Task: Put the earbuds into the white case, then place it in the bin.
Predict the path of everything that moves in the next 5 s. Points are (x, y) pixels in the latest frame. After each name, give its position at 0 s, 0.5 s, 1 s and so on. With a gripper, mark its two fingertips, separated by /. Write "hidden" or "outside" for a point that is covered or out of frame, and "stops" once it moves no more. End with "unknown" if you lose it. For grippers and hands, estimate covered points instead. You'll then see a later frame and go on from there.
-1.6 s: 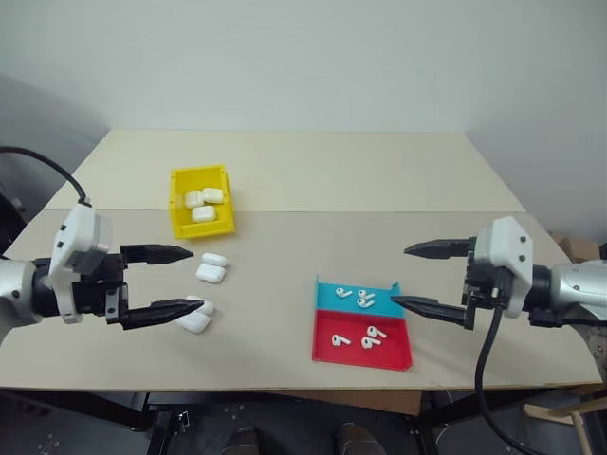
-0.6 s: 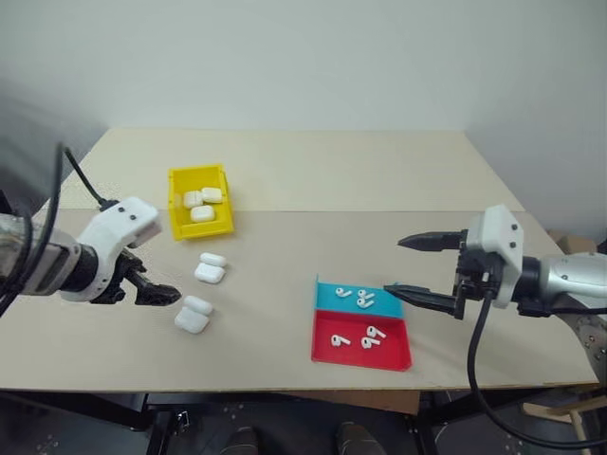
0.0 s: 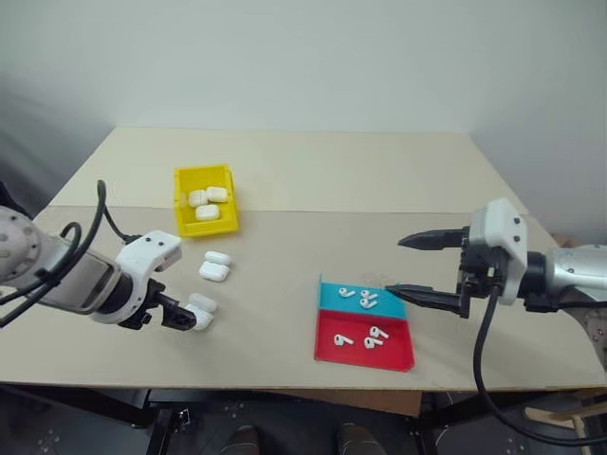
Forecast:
white earbud case: (195, 314) (198, 313) (200, 312) (207, 306) (233, 283) (259, 261) (262, 267) (262, 272) (262, 277) (268, 264) (277, 253)
white earbud: (340, 340) (340, 340) (340, 340) (340, 340) (340, 340) (340, 340) (339, 329) (336, 310) (333, 292) (326, 244) (309, 233)
left gripper: (196, 322)/(175, 283) (203, 323)/(184, 290) (210, 323)/(192, 296) (219, 317)/(204, 295) (247, 303)/(234, 270) (275, 288)/(264, 246) (277, 299)/(270, 250) (276, 304)/(270, 254) (276, 309)/(269, 258) (282, 296)/(276, 247) (292, 285)/(283, 239)
right gripper: (385, 287)/(397, 244) (378, 291)/(391, 246) (370, 295)/(384, 249) (363, 300)/(378, 256) (354, 316)/(364, 282) (344, 331)/(350, 308) (339, 330)/(344, 317) (334, 314)/(338, 302) (330, 297)/(332, 288) (320, 250)/(325, 240) (301, 238)/(308, 227)

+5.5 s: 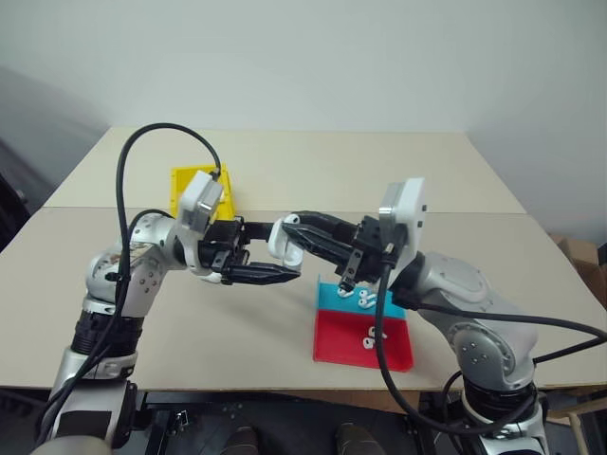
white earbud case: (286, 243) (287, 245) (287, 244) (285, 237) (292, 236) (290, 234) (291, 234) (292, 232) (294, 225) (289, 220) (274, 243)
white earbud: (291, 221) (292, 226) (291, 229) (287, 224) (293, 223) (289, 218) (292, 218) (295, 217) (300, 215) (298, 213) (282, 235)
left gripper: (301, 274)/(290, 231) (303, 276)/(291, 233) (303, 274)/(291, 232) (296, 266)/(287, 224) (304, 264)/(293, 223) (305, 261)/(293, 221) (305, 260)/(293, 221) (306, 258)/(293, 220) (308, 252)/(296, 214) (305, 248)/(292, 211) (289, 271)/(278, 230)
right gripper: (282, 226)/(291, 214) (284, 230)/(296, 212) (288, 233)/(303, 208) (303, 222)/(315, 202) (296, 221)/(298, 217) (280, 223)/(283, 219) (285, 225)/(287, 222) (292, 226)/(294, 222) (308, 219)/(310, 216) (331, 226)/(333, 220) (354, 281)/(355, 264)

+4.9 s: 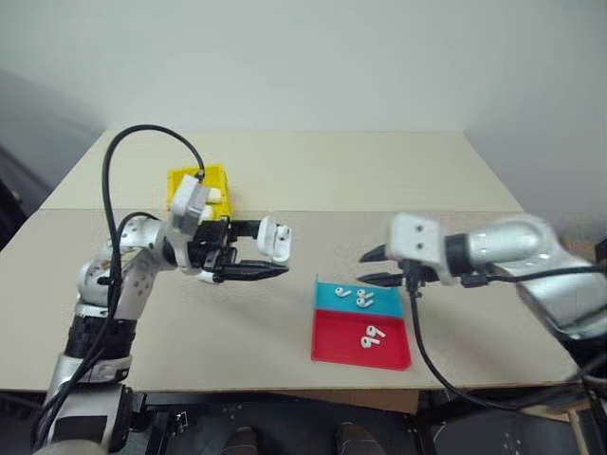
white earbud case: (274, 241) (272, 251) (273, 247) (276, 238) (279, 229) (298, 220) (297, 222) (298, 222) (308, 221) hidden (302, 197)
white earbud: (283, 233) (281, 243) (281, 238) (284, 230) (287, 221) (305, 209) (304, 214) (305, 215) (314, 214) hidden hidden
white earbud: (344, 293) (344, 293) (344, 280) (344, 258) (344, 236) (304, 205) (301, 223) (304, 229) (316, 228) hidden hidden
left gripper: (289, 269)/(278, 228) (286, 279)/(277, 236) (288, 275)/(278, 233) (291, 266)/(280, 226) (295, 257)/(283, 219) (314, 247)/(301, 210) (312, 251)/(300, 213) (312, 251)/(300, 213) (322, 246)/(309, 211) (338, 250)/(325, 218) (323, 223)/(306, 197)
right gripper: (356, 279)/(358, 261) (347, 291)/(341, 275) (346, 281)/(340, 267) (343, 262)/(342, 248) (340, 243)/(343, 230) (298, 211)/(307, 201) (293, 227)/(303, 217) (295, 249)/(309, 224) (325, 228)/(332, 212) (307, 237)/(311, 229) (331, 200)/(332, 197)

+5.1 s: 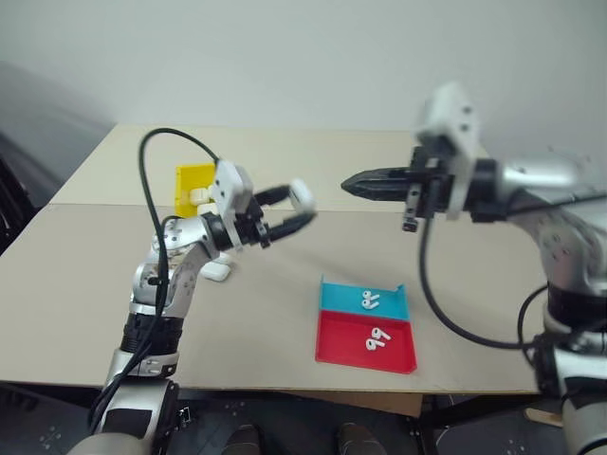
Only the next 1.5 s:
white earbud case: (302, 197) (228, 167) (213, 189) (207, 209)
left gripper: (316, 214)/(298, 189) (242, 174)/(216, 166) (228, 181)/(195, 178) (223, 164)/(176, 166)
right gripper: (341, 187)/(342, 184) (351, 210)/(352, 207) (348, 211)/(350, 208) (350, 215)/(351, 212)

